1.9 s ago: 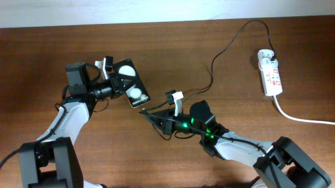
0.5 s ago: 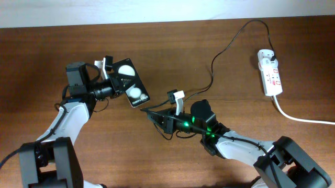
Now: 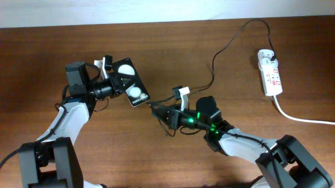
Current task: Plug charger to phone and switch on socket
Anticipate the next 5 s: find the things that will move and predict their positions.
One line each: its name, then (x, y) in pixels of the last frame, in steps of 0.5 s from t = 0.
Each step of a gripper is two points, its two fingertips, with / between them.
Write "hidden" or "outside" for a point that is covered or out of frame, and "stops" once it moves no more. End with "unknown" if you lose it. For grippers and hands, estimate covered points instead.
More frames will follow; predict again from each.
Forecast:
robot's right gripper: (153, 112)/(153, 112) (149, 119)/(149, 119) (148, 116)/(148, 116) (148, 114)/(148, 114) (146, 115)/(146, 114) (146, 113)/(147, 113) (162, 127)/(162, 127) (167, 131)/(171, 130) (167, 134)/(177, 124) (169, 147)/(174, 136) (170, 141)/(171, 139)

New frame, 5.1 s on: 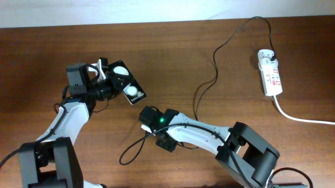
black smartphone: (127, 82) (127, 82) (120, 85) (120, 85) (130, 87) (132, 86) (134, 85) stops
black charger cable: (217, 78) (217, 77) (212, 78) (210, 72) (211, 76) (211, 75) stops
robot's left gripper: (131, 79)/(131, 79) (131, 79)/(131, 79) (125, 81)/(126, 81) (125, 82)/(126, 82) (137, 84)/(137, 84) (140, 83)/(141, 83) (140, 81)/(140, 81) stops
robot's right gripper: (170, 141)/(171, 139) (172, 142)/(172, 142) (142, 129)/(142, 129) (150, 116)/(150, 116) (163, 124)/(163, 124) (159, 122)/(159, 122) (152, 118)/(153, 118) (150, 115)/(150, 115) (149, 117)/(149, 117) (150, 113)/(150, 113) (149, 114)/(149, 114)

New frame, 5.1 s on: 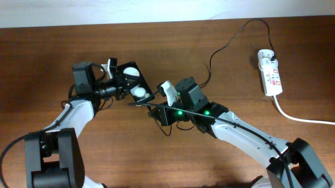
robot's right gripper: (150, 114)/(150, 113) (150, 112)/(150, 112) (149, 113)/(149, 113) (149, 112)/(149, 112) (147, 116)/(147, 116) (147, 114)/(147, 114) (149, 112)/(149, 112) (149, 109)/(149, 109) (149, 105)/(149, 105) stops

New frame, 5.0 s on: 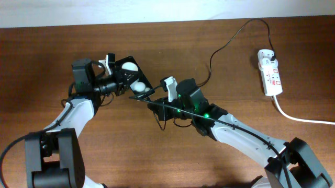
black smartphone: (135, 78) (135, 80) (138, 88) (141, 93) (143, 94) (145, 94) stops
black charger cable: (210, 72) (210, 72) (210, 75) (210, 77) (211, 78) (211, 78) (212, 77) (212, 77) (212, 77) (212, 78) (213, 80)
robot's left gripper: (141, 75)/(141, 75) (141, 75)/(141, 74) (142, 86)/(143, 86) (143, 92)/(144, 92) (145, 93)/(146, 92) (143, 92)/(147, 91) (140, 94)/(146, 92) (142, 93)/(144, 92) (164, 92)/(164, 92) (162, 102)/(162, 102) (162, 85)/(162, 85)
robot's right gripper: (149, 104)/(149, 104) (147, 102)/(150, 101) (173, 100)/(192, 99) (197, 112)/(219, 115) stops

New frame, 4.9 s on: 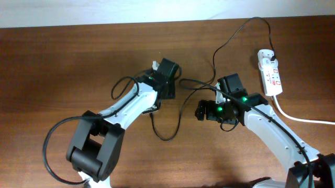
robot's left gripper: (163, 91)/(163, 91) (126, 83)/(126, 83) (135, 87)/(135, 87) (130, 81)/(130, 81) (109, 82)/(126, 73) stops
robot's right gripper: (196, 114)/(218, 117) (196, 114)/(218, 117) (196, 114)/(218, 117) (196, 114)/(218, 117) (196, 114)/(218, 117) (196, 114)/(218, 117) (196, 114)/(218, 117) (196, 114)/(218, 117) (197, 113)/(220, 117) (236, 67)/(262, 76) (273, 72)/(295, 86)

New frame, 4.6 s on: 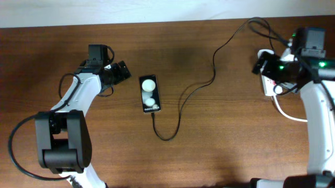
robot's right gripper: (252, 66)/(277, 79) (276, 73)/(296, 88) (278, 72)/(296, 87) (278, 68)/(294, 85) (277, 71)/(293, 87) (274, 71)/(291, 87) (270, 75)/(290, 87) (265, 76)/(286, 87) stops

